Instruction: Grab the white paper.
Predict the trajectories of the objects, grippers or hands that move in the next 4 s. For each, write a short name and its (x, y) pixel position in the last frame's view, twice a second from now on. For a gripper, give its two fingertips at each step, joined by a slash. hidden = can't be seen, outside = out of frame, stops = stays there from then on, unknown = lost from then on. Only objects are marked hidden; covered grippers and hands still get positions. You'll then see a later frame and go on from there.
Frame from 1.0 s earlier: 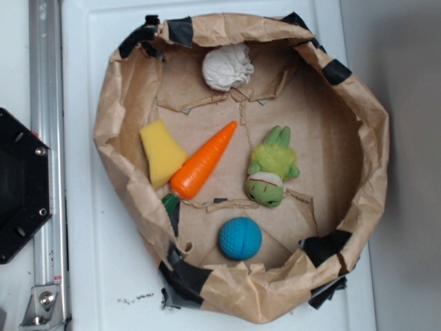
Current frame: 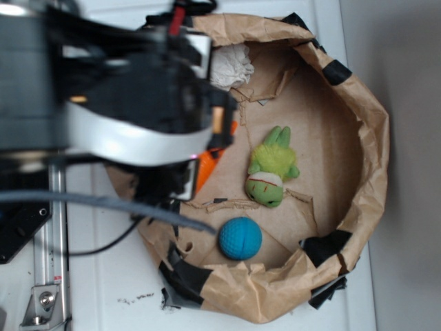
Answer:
robot's right gripper: (195, 81)/(186, 172) (232, 33)/(220, 106) (230, 29)/(219, 102) (241, 29)/(215, 94) (237, 22)/(208, 78) (236, 50)/(204, 104) (238, 58)/(205, 110) (250, 52)/(223, 96) (240, 85)/(217, 128)

